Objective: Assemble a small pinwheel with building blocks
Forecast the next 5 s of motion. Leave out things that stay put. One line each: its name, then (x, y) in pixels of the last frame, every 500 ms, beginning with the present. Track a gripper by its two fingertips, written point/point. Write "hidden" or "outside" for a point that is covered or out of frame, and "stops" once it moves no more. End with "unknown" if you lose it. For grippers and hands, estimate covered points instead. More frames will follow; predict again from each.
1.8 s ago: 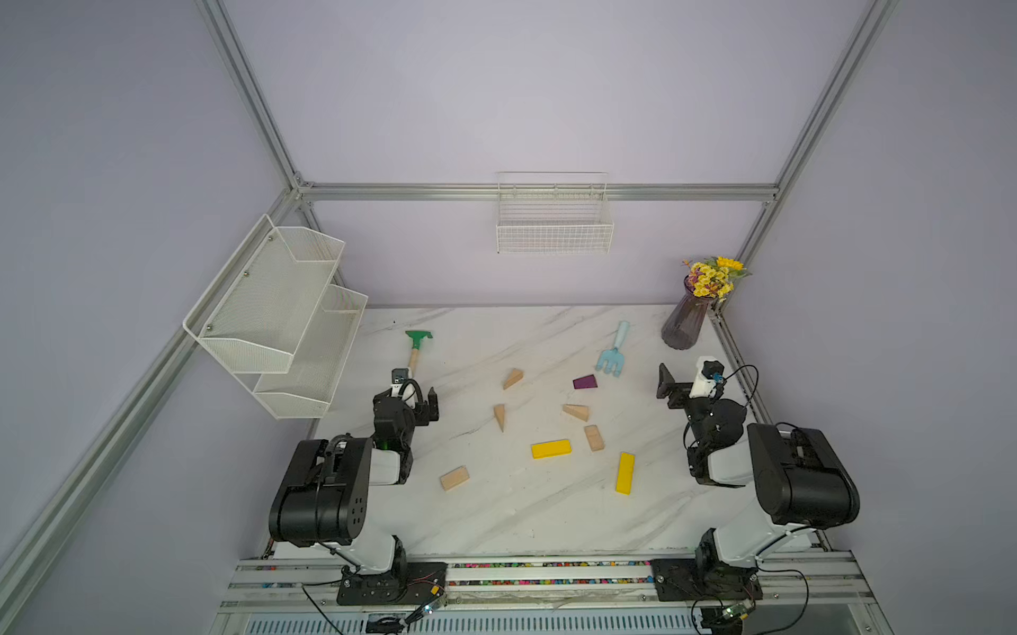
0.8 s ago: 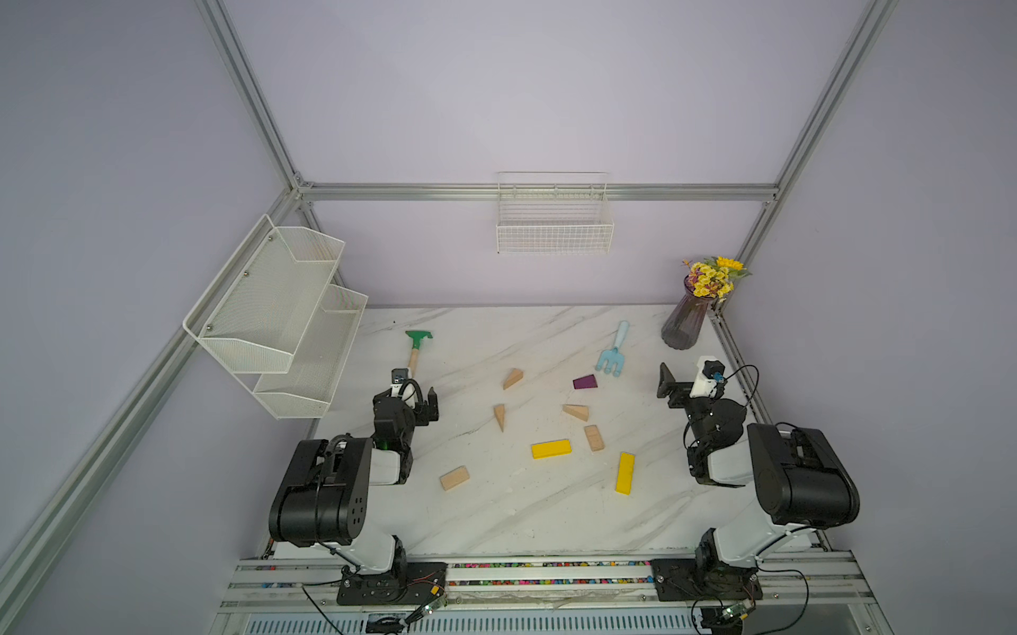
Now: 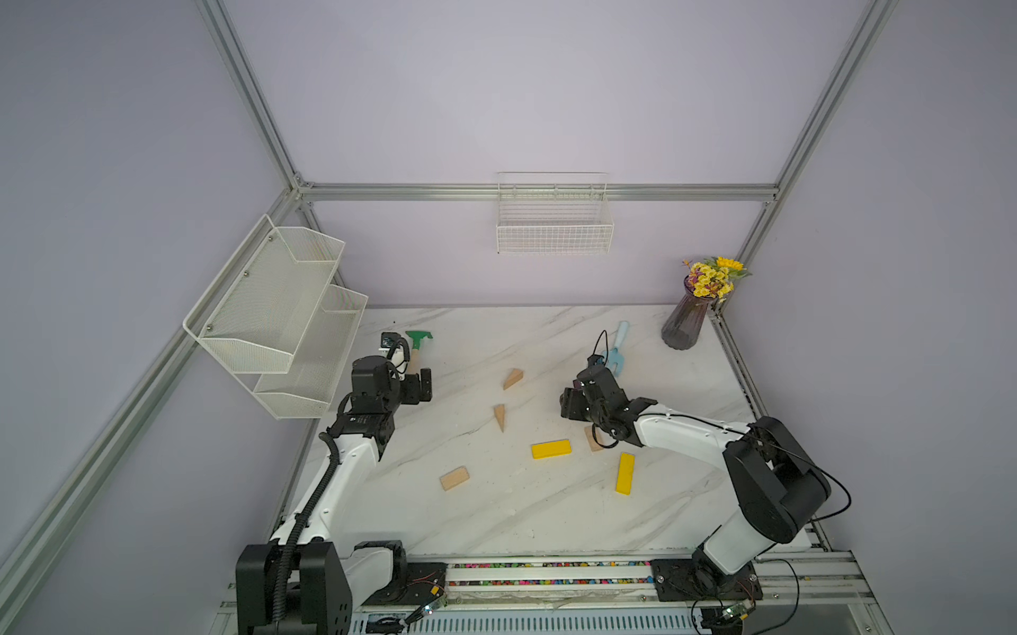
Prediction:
wooden rectangular block: (594, 437) hidden hidden hidden hidden hidden hidden hidden hidden hidden (543, 401)
robot's right gripper: (561, 399)/(585, 402) (584, 434)/(603, 437) (561, 423)/(571, 423) (535, 411)/(545, 409) (535, 413)/(548, 408) (536, 416)/(552, 411) (536, 416)/(552, 410) (543, 406)/(560, 401) (541, 407)/(550, 403) (532, 413)/(546, 398) (549, 408)/(566, 393)

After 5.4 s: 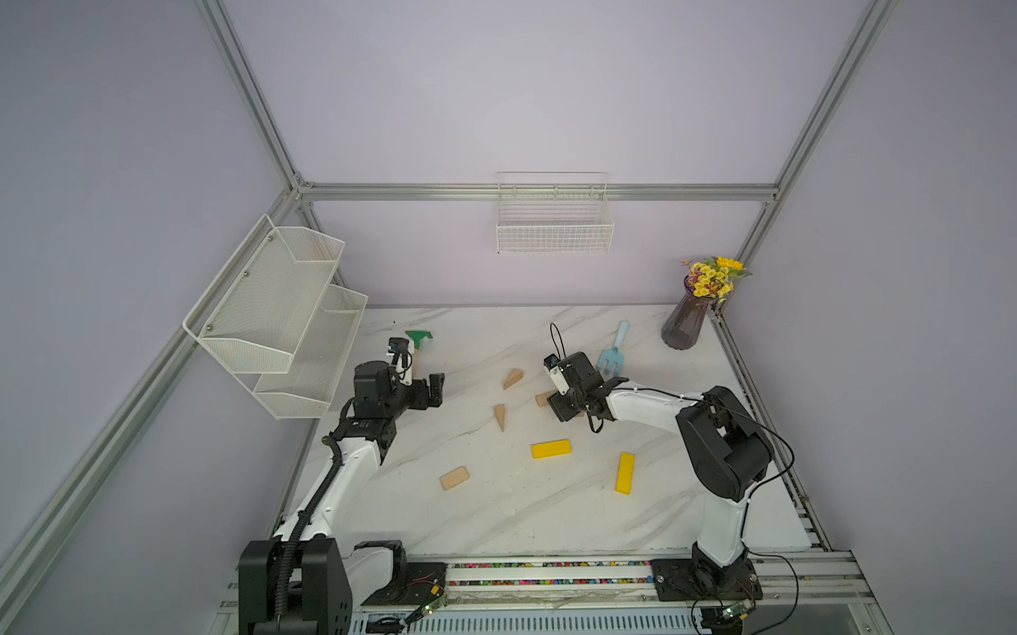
robot's left gripper: (404, 373)/(443, 376) (404, 374)/(443, 376) (404, 373)/(443, 376) (406, 375)/(444, 376) (374, 406)/(414, 390) (356, 436)/(393, 408) (358, 435)/(395, 408) (363, 432)/(399, 406) (379, 425)/(413, 401) stops
robot's right gripper: (552, 404)/(570, 392) (534, 400)/(557, 393) (537, 400)/(559, 395) (527, 403)/(550, 398) (487, 412)/(513, 397) (444, 482)/(468, 460) (436, 488)/(463, 465) (450, 485)/(472, 467) (510, 450)/(531, 440) (531, 416)/(552, 411) (530, 411)/(551, 407)

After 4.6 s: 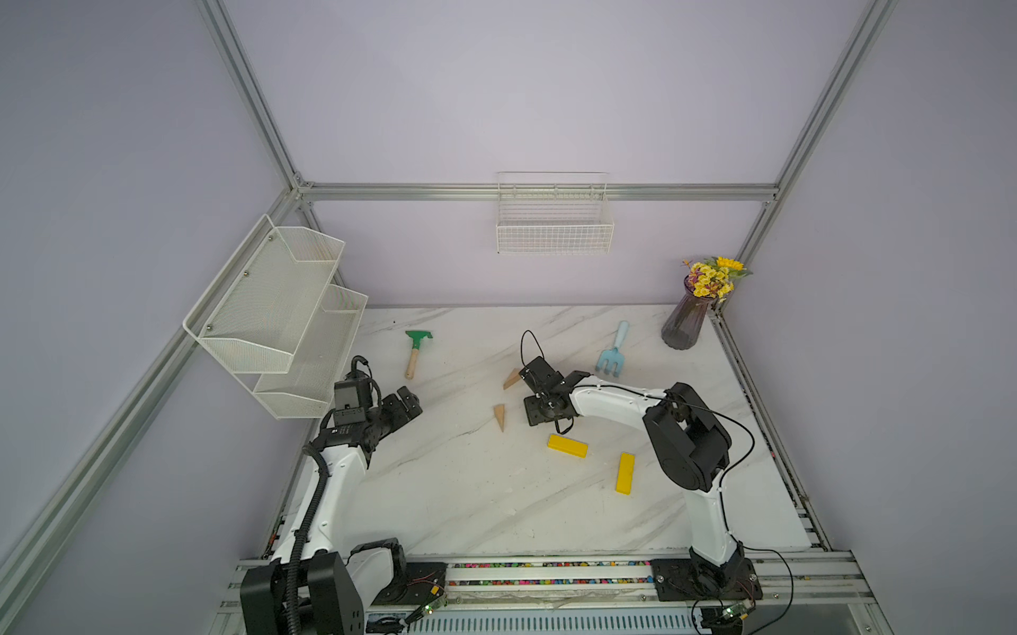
robot's right gripper: (532, 413)/(553, 409) (528, 411)/(550, 406) (522, 408)/(548, 403) (521, 398)/(549, 392) (536, 377)/(546, 376) (537, 386)/(546, 384) (538, 389)/(548, 387) (531, 383)/(554, 380) (522, 402)/(550, 401) stops

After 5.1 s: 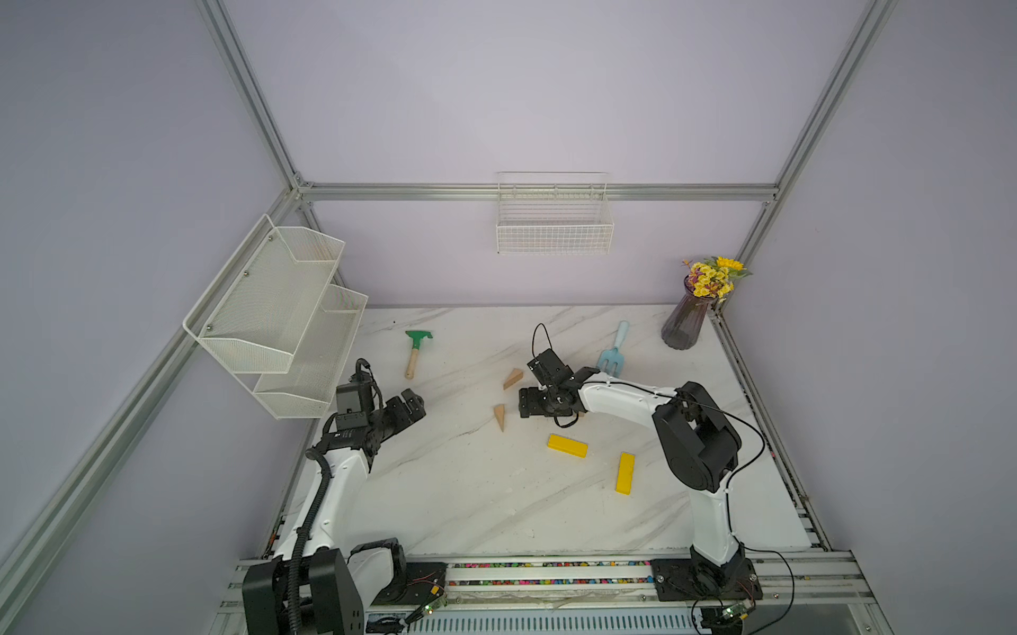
robot's left gripper: (388, 421)/(422, 400) (388, 421)/(422, 400) (389, 421)/(422, 400) (389, 421)/(422, 400) (417, 407)/(456, 404) (466, 397)/(484, 429) (486, 398)/(490, 435) (503, 395)/(506, 429) (511, 408)/(513, 428) (503, 408)/(508, 426) (497, 404)/(504, 427)
robot's right gripper: (519, 408)/(548, 408) (519, 409)/(548, 409) (519, 408)/(547, 408) (519, 408)/(548, 408) (541, 378)/(573, 378) (577, 386)/(608, 388) stops

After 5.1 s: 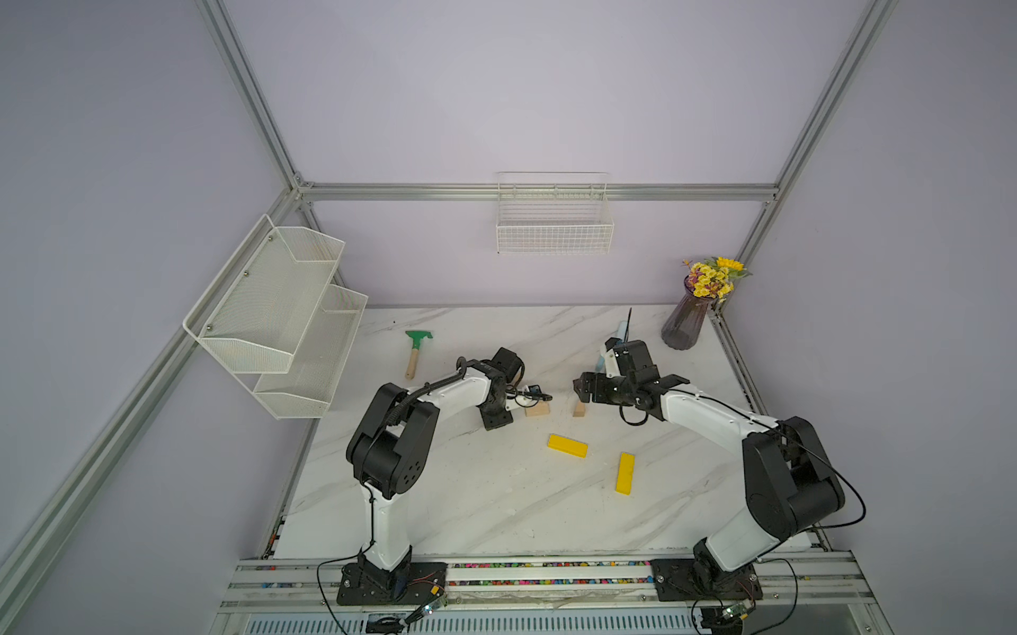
robot's left gripper: (495, 408)/(500, 425) (499, 425)/(502, 432) (513, 423)/(516, 430) (512, 422)/(516, 429) (507, 420)/(514, 433) (503, 408)/(516, 431) (435, 375)/(467, 389) (424, 390)/(459, 400) (429, 389)/(464, 400) stops
robot's right gripper: (575, 387)/(604, 390) (575, 387)/(603, 390) (574, 390)/(603, 393) (574, 390)/(603, 393) (574, 390)/(603, 393) (569, 364)/(597, 367) (516, 366)/(543, 366) (499, 371)/(524, 374) (506, 375)/(515, 376) (505, 374)/(513, 372) (499, 380)/(506, 376)

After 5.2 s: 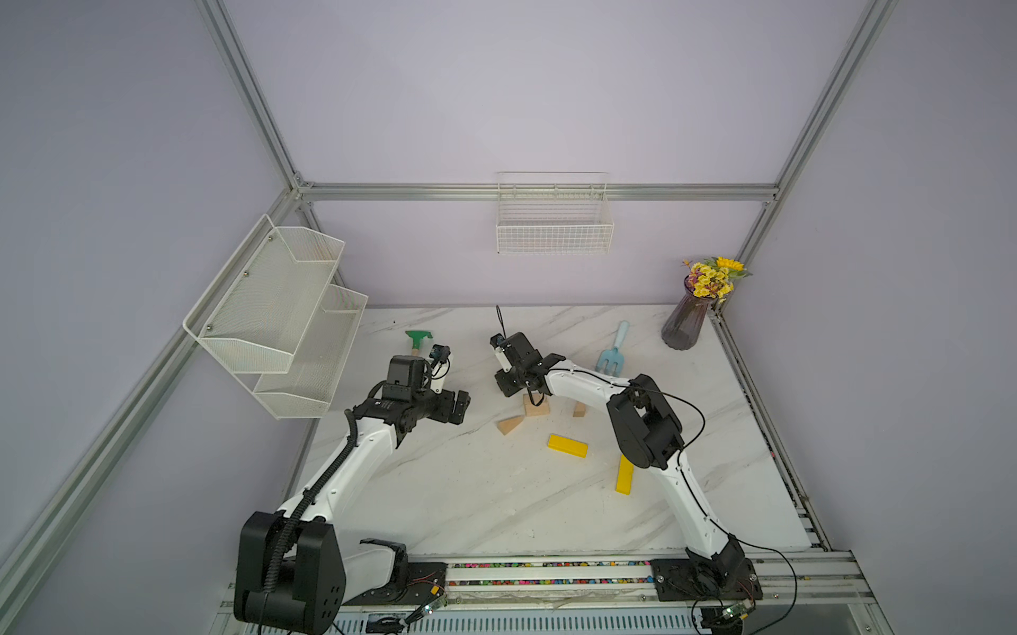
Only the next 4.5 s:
robot's left gripper: (432, 390)/(469, 401) (433, 390)/(470, 401) (434, 390)/(470, 401) (435, 391)/(471, 402) (436, 391)/(472, 402) (436, 391)/(472, 402) (437, 391)/(473, 401) (443, 389)/(478, 401) (453, 389)/(487, 404) (457, 394)/(490, 410)
robot's right gripper: (499, 382)/(506, 377) (504, 382)/(512, 377) (506, 380)/(516, 374) (509, 381)/(522, 374) (510, 383)/(523, 375) (511, 382)/(523, 375) (506, 378)/(526, 368) (530, 351)/(554, 344) (571, 393)/(592, 392) (569, 400)/(577, 399)

